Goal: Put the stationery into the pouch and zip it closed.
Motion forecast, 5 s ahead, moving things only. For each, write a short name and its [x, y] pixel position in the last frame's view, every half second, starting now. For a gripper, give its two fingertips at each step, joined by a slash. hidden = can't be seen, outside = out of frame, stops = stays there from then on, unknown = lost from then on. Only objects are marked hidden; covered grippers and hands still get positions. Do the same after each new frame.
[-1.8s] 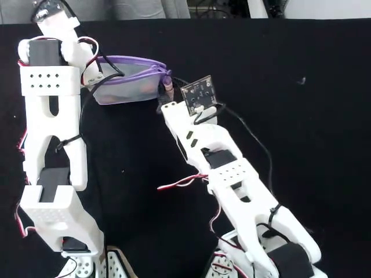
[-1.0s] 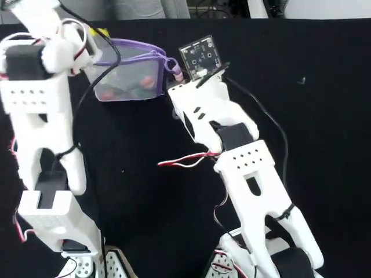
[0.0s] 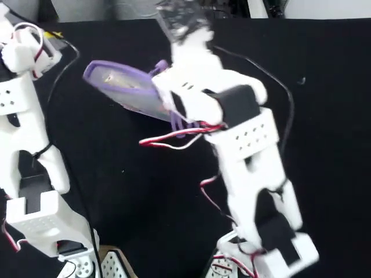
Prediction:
translucent purple zipper pouch: [132, 91] [123, 83] [160, 60] [200, 73] [191, 84] [182, 93] [169, 94] [161, 97] [157, 101] stops
orange and black marker: [145, 110] hidden [154, 87] [177, 87] [170, 92] [165, 96] hidden hidden hidden hidden hidden
green and white glue stick: hidden hidden [169, 96] [177, 104] [167, 109] [159, 112] hidden hidden hidden hidden hidden
left gripper: [39, 37]/[61, 34] [21, 39]/[42, 37] [28, 44]/[49, 45] [41, 42]/[63, 45] [74, 55]/[97, 62] [104, 69]/[129, 83] [122, 93]/[148, 114] [134, 110]/[164, 131] [142, 109]/[173, 127] [149, 99]/[175, 117] [152, 96]/[166, 108]
right gripper: [162, 72]/[169, 68] [140, 52]/[147, 49] [211, 30]/[218, 27] [259, 63]/[264, 58] [239, 72]/[244, 68] [218, 80]/[223, 76] [193, 82]/[199, 77] [178, 85]/[184, 80] [171, 89]/[177, 84] stops

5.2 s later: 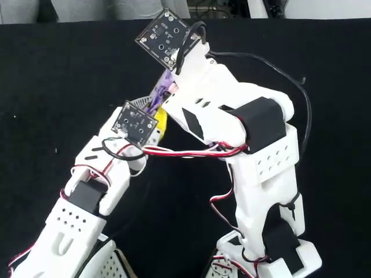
translucent purple zipper pouch: [157, 98] [164, 89] [171, 83] [173, 81] [176, 80] [202, 77] [215, 81] [219, 88] [218, 102] [214, 125] [159, 137]
orange and black marker: hidden hidden hidden hidden hidden [183, 89] [193, 95] [198, 101] [196, 108] [191, 117] [143, 118]
green and white glue stick: hidden hidden hidden hidden hidden [175, 104] [191, 111] [200, 119] [194, 126] [180, 133] [125, 129]
left gripper: [153, 97]/[160, 105] [154, 99]/[162, 102] [155, 100]/[162, 103] [156, 100]/[163, 103] [158, 100]/[164, 103] [155, 107]/[159, 109] [152, 110]/[155, 111] [142, 106]/[145, 108] stops
right gripper: [169, 91]/[175, 86] [182, 78]/[188, 73] [196, 60]/[203, 56] [204, 46]/[211, 41] [216, 34]/[223, 29] [248, 24]/[255, 20] [256, 27]/[263, 24] [255, 50]/[262, 46] [263, 86]/[268, 81] [272, 116]/[277, 111] [212, 139]/[216, 134]

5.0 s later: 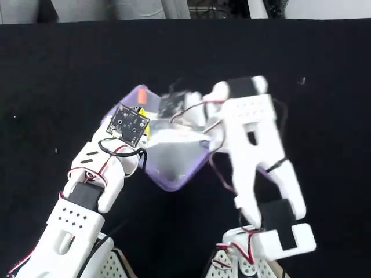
translucent purple zipper pouch: [159, 137] [123, 114] stops
orange and black marker: [143, 118] [104, 98] stops
green and white glue stick: [125, 129] [89, 108] stops
left gripper: [140, 105]/[143, 107] [140, 105]/[143, 107] [134, 104]/[137, 106] [129, 103]/[132, 104] [119, 111]/[122, 112] [106, 125]/[110, 126] [91, 145]/[96, 146] [79, 165]/[83, 165] [70, 172]/[74, 172] stops
right gripper: [212, 139]/[216, 134] [180, 132]/[184, 126] [195, 110]/[213, 97] [210, 87]/[242, 67] [231, 91]/[262, 74] [256, 113]/[276, 105] [266, 136]/[277, 134] [259, 155]/[265, 155] [263, 165]/[268, 165] [274, 170]/[279, 170] [275, 171]/[279, 171]

